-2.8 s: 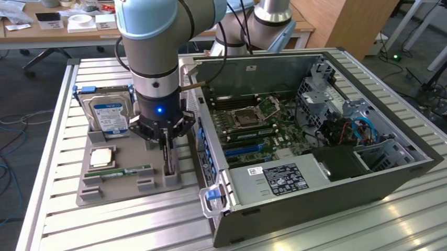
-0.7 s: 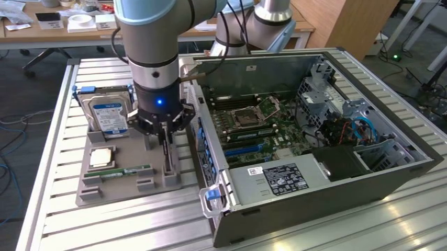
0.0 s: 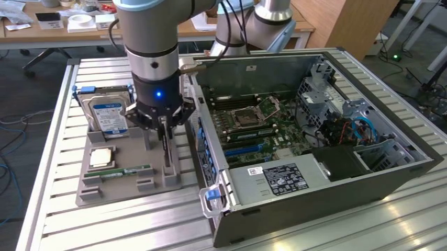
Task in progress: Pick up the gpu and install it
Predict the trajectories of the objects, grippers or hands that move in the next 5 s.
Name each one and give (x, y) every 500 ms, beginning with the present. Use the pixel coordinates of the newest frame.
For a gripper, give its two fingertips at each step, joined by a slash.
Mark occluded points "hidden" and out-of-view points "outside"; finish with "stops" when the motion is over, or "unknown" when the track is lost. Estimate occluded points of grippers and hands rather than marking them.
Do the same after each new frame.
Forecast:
black graphics card: (166, 139) (165, 135) (164, 131) (164, 126) (163, 122) (163, 119) (163, 115) (162, 112) (162, 108) (162, 106) (161, 103)
gripper: (169, 135)/(162, 136) (169, 131)/(161, 132) (168, 127)/(161, 128) (168, 123)/(160, 124) (167, 119)/(159, 120) (167, 115)/(159, 116) (167, 113)/(159, 114) (167, 110)/(158, 111) (166, 107)/(158, 108) (166, 105)/(157, 106) (166, 102)/(157, 103)

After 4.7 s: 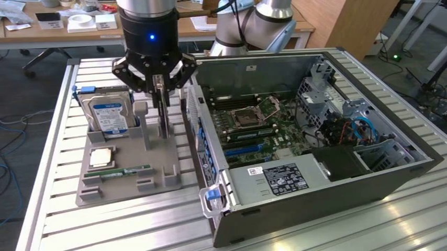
black graphics card: (161, 105) (161, 102) (161, 99) (160, 96) (160, 93) (160, 90) (160, 88) (159, 85) (159, 83) stops
gripper: (166, 104)/(157, 105) (166, 101)/(157, 102) (165, 99)/(157, 100) (165, 96)/(156, 97) (165, 93)/(156, 94) (165, 90)/(155, 91) (164, 88)/(155, 89) (164, 86)/(155, 87) stops

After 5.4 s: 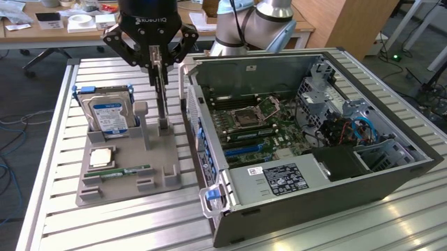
black graphics card: (159, 82) (161, 82) (164, 81) (168, 81) (173, 80) (178, 80) (183, 79) (188, 79) (195, 79) (202, 78) (210, 77)
gripper: (164, 83)/(154, 83) (166, 83)/(156, 83) (169, 82)/(160, 83) (173, 82)/(163, 83) (177, 82)/(168, 82) (181, 81)/(172, 82) (185, 81)/(176, 81) (191, 80)/(182, 81) (197, 80)/(188, 80) (203, 79)/(195, 80) (211, 79)/(202, 79)

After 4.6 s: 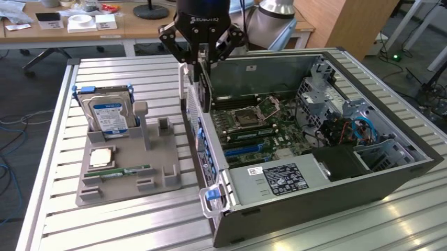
black graphics card: (203, 78) (211, 77) (220, 77) (229, 76) (238, 74) (247, 73) (255, 72) (264, 71) (272, 70) (280, 69) (287, 69)
gripper: (205, 79)/(196, 80) (212, 78)/(204, 79) (220, 78)/(212, 78) (229, 77)/(220, 78) (237, 76)/(229, 77) (246, 75)/(238, 76) (255, 75)/(247, 75) (264, 74)/(256, 74) (272, 73)/(265, 74) (280, 72)/(273, 73) (287, 72)/(280, 72)

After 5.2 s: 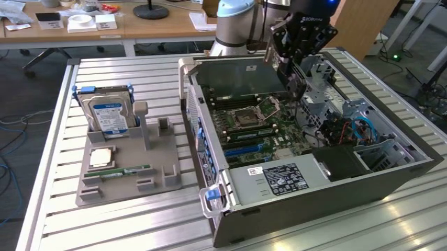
black graphics card: (290, 68) (296, 67) (302, 67) (306, 66) (310, 66) (314, 65) (317, 65) stops
gripper: (290, 71)/(283, 72) (298, 71)/(291, 71) (304, 70)/(297, 71) (310, 70)/(303, 70) (315, 69)/(308, 70) (319, 69)/(313, 69) (320, 69)/(313, 69) stops

